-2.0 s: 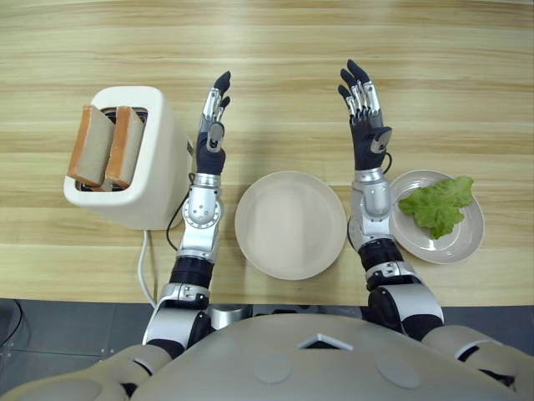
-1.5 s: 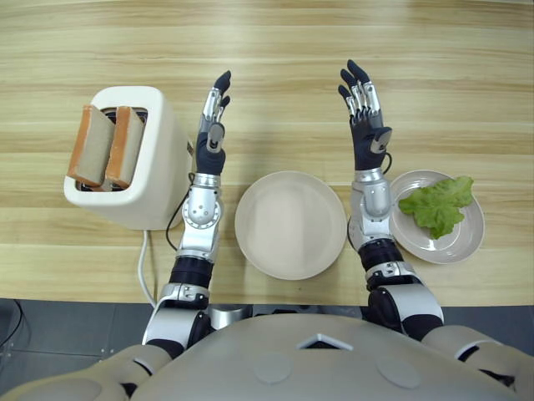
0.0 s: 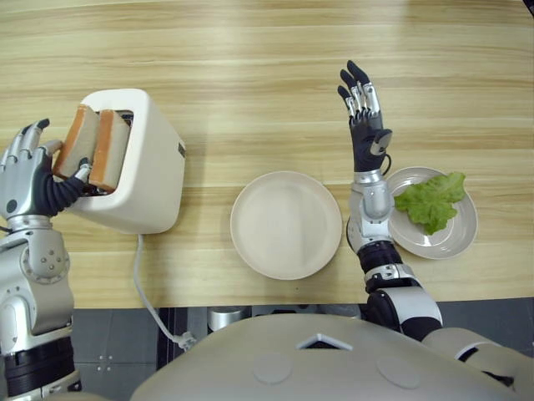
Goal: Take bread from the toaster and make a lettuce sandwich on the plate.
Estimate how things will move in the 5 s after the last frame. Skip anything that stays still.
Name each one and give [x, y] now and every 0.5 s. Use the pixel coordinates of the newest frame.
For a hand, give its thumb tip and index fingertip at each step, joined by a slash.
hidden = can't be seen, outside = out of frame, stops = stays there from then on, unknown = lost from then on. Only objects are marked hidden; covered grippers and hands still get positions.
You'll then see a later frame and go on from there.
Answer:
bread slice: [79, 145] [177, 139] [274, 133] [292, 191] [297, 216] [297, 221] [294, 217] stops
bread slice: [111, 152] [118, 149] [125, 147] [124, 150] [122, 157] [123, 156] [121, 153] [120, 150] hidden hidden [122, 146]
green lettuce leaf: [431, 201] [434, 204] [437, 206] [434, 203] [431, 198] [431, 182] [414, 166] [360, 153] [292, 167] [273, 191] [255, 216]
glossy beige dish: [429, 212] [431, 215] [433, 217] [430, 214] [429, 210] [434, 202] stops
left robot hand: [87, 161]/[62, 145] [172, 149]/[154, 124] [257, 136]/[245, 104] [278, 182]/[272, 163] [286, 204]/[280, 187] [288, 205]/[289, 186] [278, 194]/[279, 161] [249, 171]/[243, 124] [206, 118]/[197, 37] [166, 106]/[150, 32] [125, 94]/[103, 27]
right robot hand: [390, 132]/[350, 62] [415, 149]/[402, 66] [441, 167]/[454, 71] [434, 223]/[452, 163] [428, 231]/[439, 186] [435, 212]/[435, 199] [425, 181]/[424, 166] [384, 156]/[380, 138] [310, 162]/[304, 148] [289, 181]/[283, 168] [269, 199]/[263, 189]

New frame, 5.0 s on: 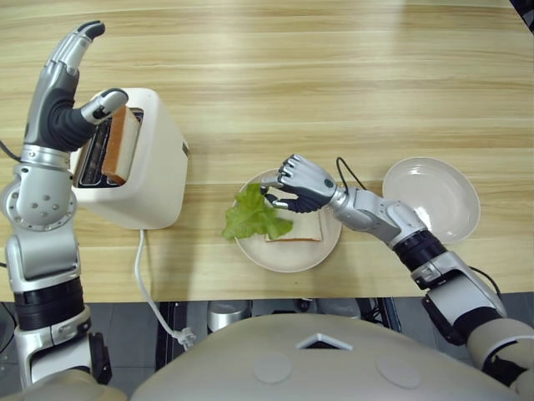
bread slice: [294, 216] [295, 216] [299, 217] [299, 217] [299, 217] [299, 217] [300, 217] [302, 217] stops
bread slice: [122, 146] [124, 145] [124, 145] [124, 145] [124, 145] [125, 143] [126, 141] [172, 98] [241, 105] [287, 186] [301, 201]
green lettuce leaf: [255, 216] [266, 209] [279, 214] [289, 211] [286, 206] [287, 206] [288, 206] [290, 206] stops
glossy beige dish: [432, 200] [433, 201] [433, 201] [433, 201] [433, 201] [434, 202] [435, 203] [438, 206] [441, 208] stops
left robot hand: [125, 94]/[103, 27] [117, 94]/[92, 25] [107, 94]/[79, 25] [108, 96]/[77, 29] [99, 105]/[58, 43] [111, 118]/[80, 73] [123, 131]/[102, 103] [161, 86]/[146, 63] [231, 82]/[224, 65] [294, 159]/[299, 151] [308, 172]/[313, 167]
right robot hand: [269, 199]/[263, 189] [290, 197]/[284, 186] [311, 211]/[304, 199] [323, 211]/[312, 194] [325, 209]/[307, 161] [325, 199]/[306, 147] [324, 190]/[304, 132] [349, 177]/[328, 98] [382, 189]/[348, 89] [374, 242]/[319, 157] [344, 270]/[288, 219]

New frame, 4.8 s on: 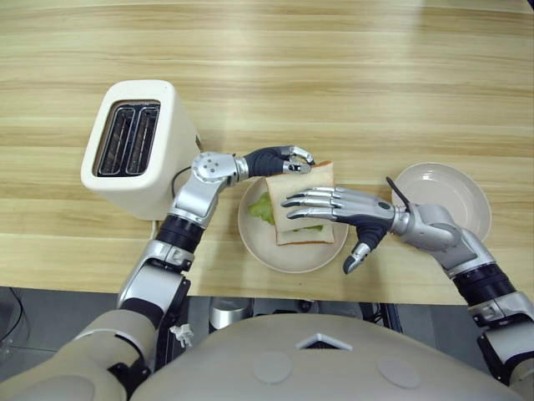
bread slice: [304, 217] [305, 222] [308, 226] [308, 230] [306, 233] [307, 234] [306, 236] [305, 236] [302, 202] [307, 166] [312, 149]
bread slice: [301, 197] [301, 206] [304, 214] [307, 218] [303, 221] [303, 221] [303, 223] [301, 223] [300, 188] [306, 151] [314, 132]
green lettuce leaf: [292, 206] [293, 214] [297, 219] [298, 223] [295, 227] [295, 228] [295, 229] [295, 229] [293, 195] [299, 158] [307, 140]
flat beige plate: [293, 220] [295, 224] [298, 227] [299, 230] [296, 233] [298, 234] [298, 236] [296, 236] [299, 197] [307, 158] [315, 140]
glossy beige dish: [441, 208] [443, 210] [445, 214] [446, 216] [446, 215] [449, 216] [451, 217] [447, 216] [445, 215] [448, 216] [455, 220]
left robot hand: [309, 169]/[314, 163] [307, 178]/[311, 172] [312, 170]/[315, 160] [309, 143]/[309, 123] [291, 123]/[291, 84] [262, 195]/[267, 174] [239, 289]/[248, 285] [219, 282]/[226, 278] [246, 247]/[253, 243] [265, 204]/[270, 200] [281, 167]/[285, 136]
right robot hand: [346, 271]/[287, 216] [341, 270]/[291, 223] [339, 269]/[295, 229] [338, 271]/[296, 233] [356, 262]/[290, 225] [374, 262]/[337, 245] [372, 292]/[366, 292] [367, 302]/[358, 301] [349, 257]/[341, 255] [341, 213]/[335, 210] [342, 183]/[333, 154]

